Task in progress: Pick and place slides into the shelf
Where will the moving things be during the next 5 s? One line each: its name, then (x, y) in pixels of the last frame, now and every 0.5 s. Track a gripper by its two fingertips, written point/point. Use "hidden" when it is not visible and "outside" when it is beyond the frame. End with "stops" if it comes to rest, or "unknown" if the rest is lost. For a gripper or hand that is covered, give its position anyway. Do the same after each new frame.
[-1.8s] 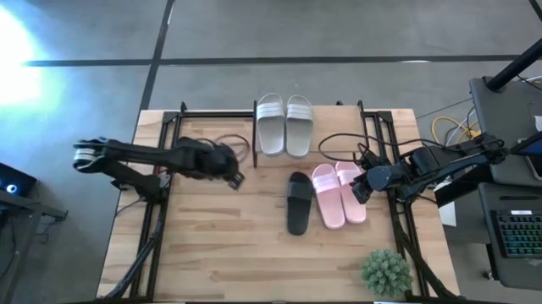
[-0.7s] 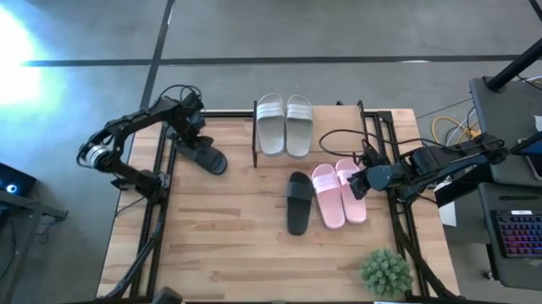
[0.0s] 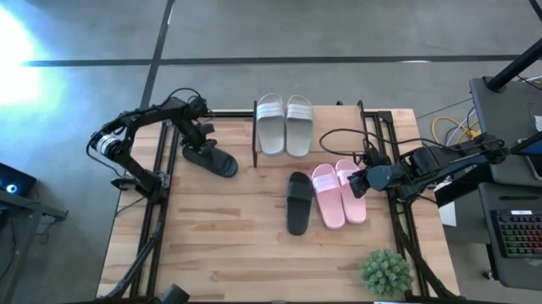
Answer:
black slide sandal: (210, 160) (208, 175) (226, 198) (242, 196) (244, 185) (244, 190) (249, 191) (254, 194) (259, 198) (262, 202) (260, 207)
robot's left gripper: (210, 159)/(211, 160) (205, 175)/(205, 175) (222, 210)/(222, 210) (246, 206)/(246, 206) (254, 187)/(254, 187) (251, 191)/(251, 191) (257, 187)/(257, 187) (266, 191)/(266, 191) (270, 197)/(271, 194) (269, 210)/(271, 205) (257, 226)/(261, 225)
robot's right gripper: (348, 178)/(352, 175) (349, 178)/(352, 174) (349, 178)/(352, 175) (349, 183)/(352, 180) (350, 185)/(353, 181) (349, 184)/(352, 181) (349, 185)/(352, 181) (350, 189)/(353, 186) stops

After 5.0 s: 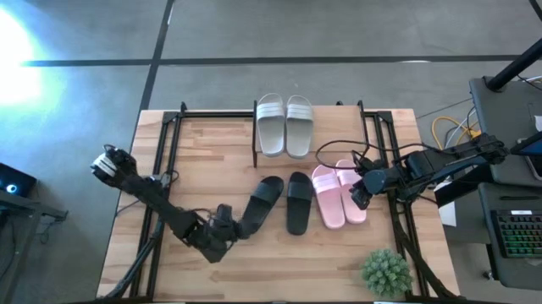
black slide sandal: (260, 207) (260, 207) (261, 206) (264, 204) (268, 203) stops
robot's left gripper: (257, 226)/(261, 225) (239, 221)/(239, 221) (238, 216)/(238, 216) (248, 216)/(248, 216) (250, 206)/(250, 206) (258, 201)/(258, 201) (252, 200)/(252, 200) stops
robot's right gripper: (350, 191)/(353, 187) (350, 189)/(353, 185) (349, 187)/(353, 184) (349, 187)/(353, 184) (349, 187)/(353, 183) (349, 186)/(352, 183) (372, 192)/(375, 189) (381, 188)/(381, 188) (376, 195)/(376, 195) (371, 194)/(371, 194) (367, 200)/(367, 200)

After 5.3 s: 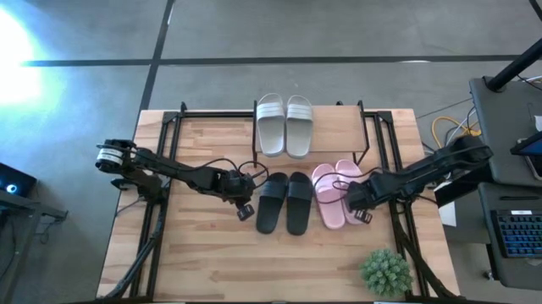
black slide sandal: (299, 203) (297, 202) (296, 201) (294, 200) (295, 194) stops
robot's left gripper: (251, 199)/(251, 199) (251, 200)/(251, 200) (249, 208)/(249, 209) (258, 213)/(258, 213) (260, 201)/(260, 201) (246, 190)/(246, 190) (240, 166)/(240, 166) (243, 144)/(243, 144) (250, 147)/(250, 147) (259, 156)/(259, 156) (251, 160)/(251, 160)
robot's right gripper: (366, 201)/(366, 201) (358, 203)/(358, 203) (357, 203)/(357, 203) (355, 204)/(355, 204) (356, 204)/(356, 204) (361, 197)/(361, 197) (361, 187)/(361, 187) (380, 162)/(380, 162) (384, 156)/(384, 156) stops

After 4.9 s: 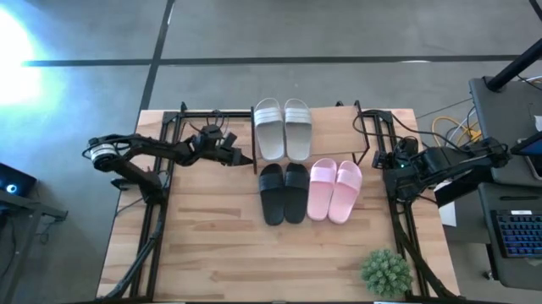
robot's left gripper: (254, 162)/(254, 162) (239, 160)/(239, 160) (238, 165)/(238, 165) (238, 166)/(238, 166) (238, 166)/(238, 166) (238, 169)/(238, 169) (240, 197)/(240, 197) (255, 204)/(255, 204) (269, 201)/(269, 201) (273, 195)/(273, 196) (267, 197)/(267, 197)
robot's right gripper: (384, 157)/(384, 157) (380, 184)/(380, 184) (377, 196)/(377, 196) (371, 206)/(371, 206) (361, 197)/(361, 197) (357, 187)/(357, 187) (361, 191)/(361, 191) (359, 191)/(359, 191) (359, 192)/(359, 192) (357, 187)/(357, 187) (357, 186)/(357, 186)

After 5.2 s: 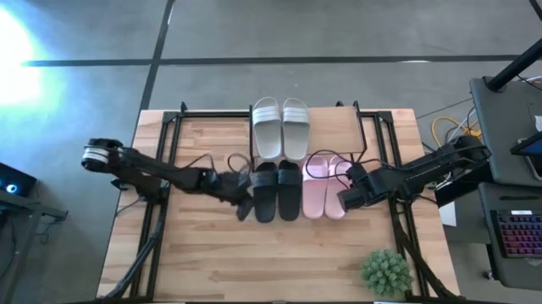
black slide sandal: (265, 193) (265, 193) (265, 193) (265, 186) (266, 178) stops
black slide sandal: (290, 190) (290, 190) (290, 190) (290, 188) (290, 185) (290, 185) (290, 182) (290, 179) stops
robot's left gripper: (261, 203)/(261, 204) (259, 224)/(259, 224) (268, 236)/(268, 236) (268, 219)/(268, 219) (269, 214)/(269, 214) (281, 222)/(281, 222) (289, 217)/(289, 217) (294, 204)/(294, 204) (298, 214)/(298, 214) (280, 230)/(280, 230) (267, 238)/(267, 238)
robot's right gripper: (357, 185)/(357, 185) (358, 187)/(358, 187) (358, 187)/(358, 187) (358, 188)/(358, 188) (358, 188)/(358, 188) (359, 188)/(359, 188) (359, 191)/(359, 191) (362, 197)/(362, 197) (351, 223)/(351, 223) (342, 233)/(342, 233) (333, 229)/(333, 229)

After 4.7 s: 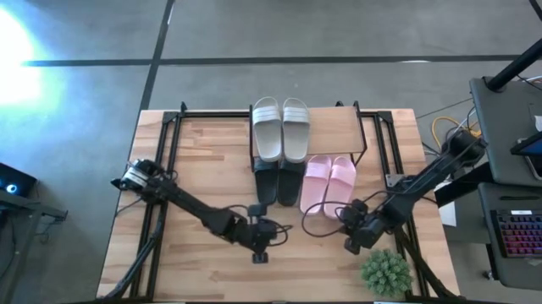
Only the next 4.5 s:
pink slide sandal: (315, 185) (315, 184) (316, 182) (316, 182) (316, 182) (316, 182) (315, 174) stops
pink slide sandal: (340, 187) (340, 184) (341, 179) (342, 177) (342, 177) (342, 177) (342, 176) (342, 176) stops
robot's left gripper: (277, 235)/(277, 235) (266, 238)/(266, 238) (267, 235)/(267, 235) (267, 233)/(267, 233) (267, 233)/(267, 233) (267, 233)/(267, 233) (267, 233)/(267, 233) (268, 231)/(268, 231) (270, 227)/(270, 227) (270, 226)/(270, 226)
robot's right gripper: (339, 231)/(339, 231) (332, 225)/(332, 225) (340, 216)/(340, 216) (343, 210)/(343, 210) (328, 226)/(328, 226) (318, 218)/(318, 218) (315, 202)/(315, 202) (329, 209)/(329, 209) (343, 206)/(343, 206) (342, 195)/(342, 195)

